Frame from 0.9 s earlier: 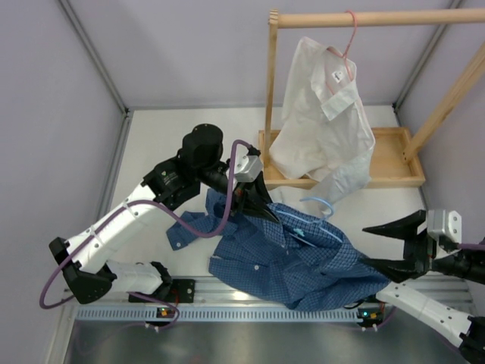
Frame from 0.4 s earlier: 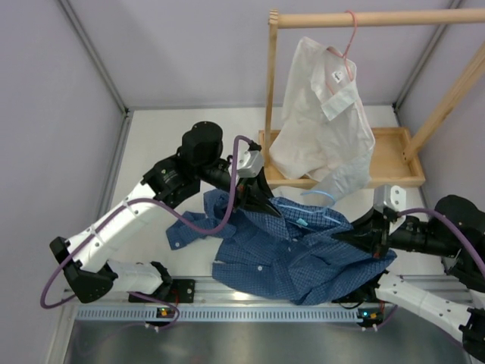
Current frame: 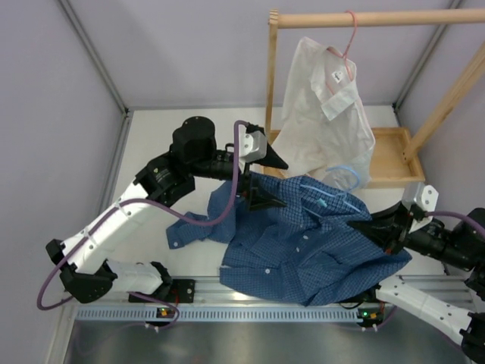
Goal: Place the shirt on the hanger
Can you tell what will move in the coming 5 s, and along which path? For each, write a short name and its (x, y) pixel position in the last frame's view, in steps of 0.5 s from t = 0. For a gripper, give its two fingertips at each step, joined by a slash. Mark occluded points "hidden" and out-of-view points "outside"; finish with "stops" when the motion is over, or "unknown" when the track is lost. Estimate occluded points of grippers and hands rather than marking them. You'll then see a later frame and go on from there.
blue checked shirt: (299, 239) (329, 199) (341, 175) (315, 174) (330, 165) (323, 155) (315, 151) (312, 158) stops
light blue hanger: (327, 203) (388, 145) (381, 103) (345, 85) (380, 75) (356, 63) (346, 53) (335, 61) stops
white shirt: (325, 124) (325, 124) (325, 124) (327, 123) (344, 117) (353, 114) stops
pink hanger: (339, 65) (339, 65) (339, 65) (340, 64) (366, 60) stops
robot's left gripper: (288, 167)/(287, 203) (156, 124)/(192, 129) (160, 180)/(191, 185) (154, 179)/(186, 183) (152, 180)/(184, 184) (142, 180)/(174, 179) (128, 183)/(158, 175) (132, 183)/(161, 176) (136, 183)/(166, 177) (132, 191)/(162, 184) (135, 192)/(165, 186)
robot's right gripper: (347, 219)/(348, 218) (401, 172)/(402, 171) (385, 135)/(386, 134) (350, 112)/(351, 112) (396, 105)/(397, 105) (359, 90)/(360, 90) (340, 79)/(341, 79) (322, 92)/(339, 92) (362, 140)/(401, 139) (380, 185)/(418, 187) (390, 192)/(429, 196)

